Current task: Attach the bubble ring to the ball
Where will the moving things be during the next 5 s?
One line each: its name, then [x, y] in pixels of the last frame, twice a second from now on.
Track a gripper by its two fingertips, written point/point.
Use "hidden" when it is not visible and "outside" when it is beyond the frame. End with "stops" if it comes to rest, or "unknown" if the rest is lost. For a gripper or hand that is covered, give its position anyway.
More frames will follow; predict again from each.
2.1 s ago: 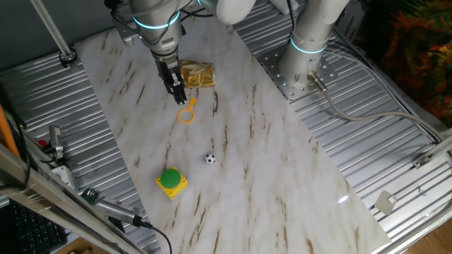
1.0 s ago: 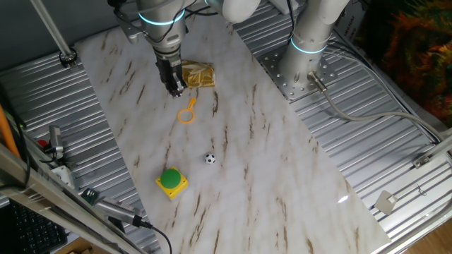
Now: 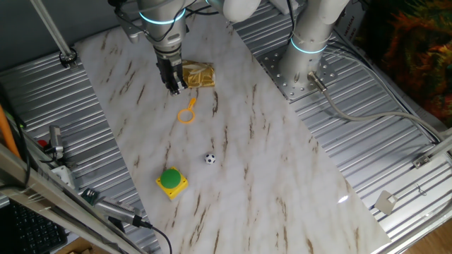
gripper: [174, 95]/[174, 95] [175, 95]/[175, 95] [174, 95]/[174, 95] [174, 95]/[174, 95] [174, 95]/[174, 95] [180, 95]/[180, 95] [189, 92]/[189, 92] [190, 94]/[190, 94] [189, 97]/[189, 97] stops

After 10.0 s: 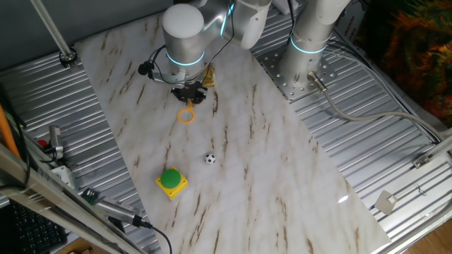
orange bubble ring: [187, 111] [187, 111] [187, 111] [187, 111] [187, 111] [186, 111] [185, 108] [186, 115] [189, 122] [190, 126] [190, 127]
gripper: [193, 106]/[188, 105] [193, 106]/[188, 105] [193, 107]/[187, 106] [193, 107]/[188, 106] [192, 107]/[188, 106] [190, 106]/[188, 105] [190, 102]/[187, 102] [190, 110]/[187, 109] [193, 117]/[190, 116] [195, 121]/[192, 120] [196, 124]/[193, 123]

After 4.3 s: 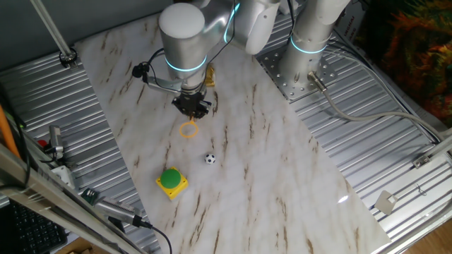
orange bubble ring: [190, 125] [190, 127] [190, 128] [191, 130] [191, 130] [192, 129] [192, 130] [195, 138] [199, 144] [203, 145] [207, 146]
gripper: [195, 121]/[192, 120] [196, 124]/[193, 123] [196, 124]/[193, 123] [196, 124]/[193, 124] [196, 124]/[193, 123] [196, 124]/[193, 123] [196, 125]/[193, 125] [201, 135]/[198, 135] [205, 139]/[202, 138] [209, 140]/[206, 139] [212, 140]/[209, 140]

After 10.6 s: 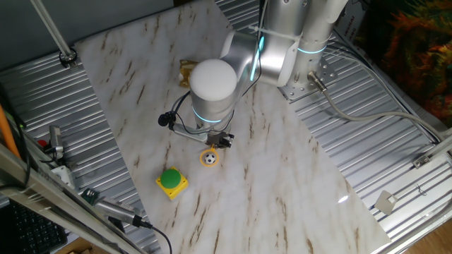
gripper: [216, 147]/[213, 146] [216, 147]/[213, 146] [215, 147]/[213, 146] [215, 148]/[212, 147] [215, 148]/[212, 147] [215, 148]/[212, 147] [216, 148]/[211, 147] [216, 148]/[211, 146] [207, 138]/[201, 136] [188, 138]/[183, 135] [180, 136]/[176, 132]

